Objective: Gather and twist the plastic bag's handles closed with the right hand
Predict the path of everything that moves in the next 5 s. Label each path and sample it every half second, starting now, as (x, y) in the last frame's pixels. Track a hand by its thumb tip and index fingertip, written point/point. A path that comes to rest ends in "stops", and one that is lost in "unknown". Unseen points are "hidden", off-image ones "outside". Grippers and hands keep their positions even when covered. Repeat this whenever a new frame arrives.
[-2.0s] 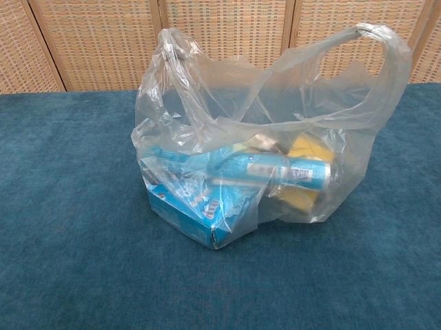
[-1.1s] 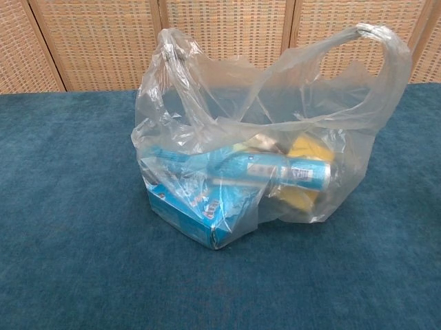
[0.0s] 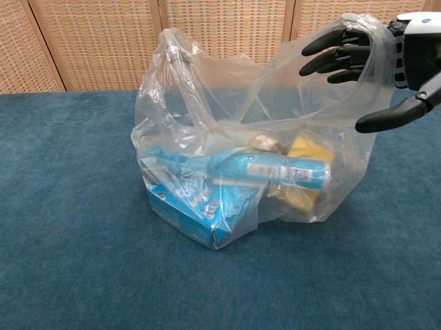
clear plastic bag with groceries: (256, 138) (251, 137) (250, 134) (250, 134) (252, 135) (252, 136) (252, 136) (252, 135) (252, 133) (249, 126) (246, 123)
right robot hand: (356, 126)/(302, 53) (308, 66)/(266, 41) (285, 12)/(252, 7) (285, 3)/(256, 3) (289, 18)/(270, 15) (284, 26)/(275, 25) (281, 24)/(270, 23) (279, 18)/(269, 16) (282, 15)/(272, 14) (274, 5)/(263, 3) (261, 2)/(245, 0)
left robot hand: outside outside outside outside (32, 58)/(21, 0) (82, 56)/(75, 0) (142, 58)/(142, 0) (186, 52)/(190, 1) (214, 31)/(199, 3) outside outside

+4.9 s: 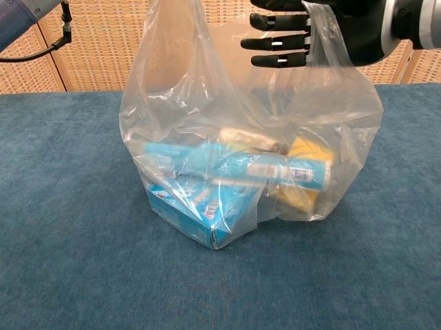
clear plastic bag with groceries: (247, 124) (244, 122) (243, 121) (242, 120) (240, 120) (239, 120) stops
right robot hand: (266, 2)/(251, 0) (243, 0)/(220, 0) (235, 0)/(212, 0) (224, 0)/(198, 0) (215, 0)/(189, 0) (210, 0)/(182, 0) (209, 0)/(179, 0) (205, 0)/(172, 0) (205, 0)/(172, 0) (209, 0)/(172, 2) (213, 0)/(177, 5)

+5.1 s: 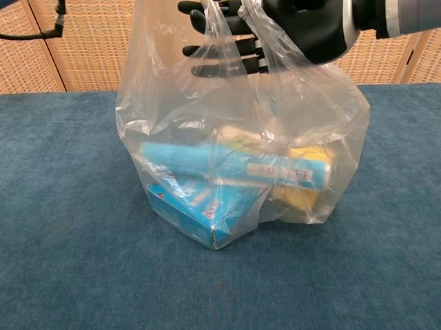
clear plastic bag with groceries: (236, 122) (238, 122) (238, 120) (237, 116) (238, 112) (238, 110) (244, 109) (251, 109) (253, 106) (249, 106) (247, 110)
right robot hand: (214, 0)/(178, 6) (218, 3)/(185, 10) (217, 0)/(192, 2) (216, 0)/(199, 1) (218, 0)/(203, 0) (221, 0)/(206, 0) (236, 0)/(220, 0) (242, 0)/(225, 0) (258, 0)/(243, 0) outside outside

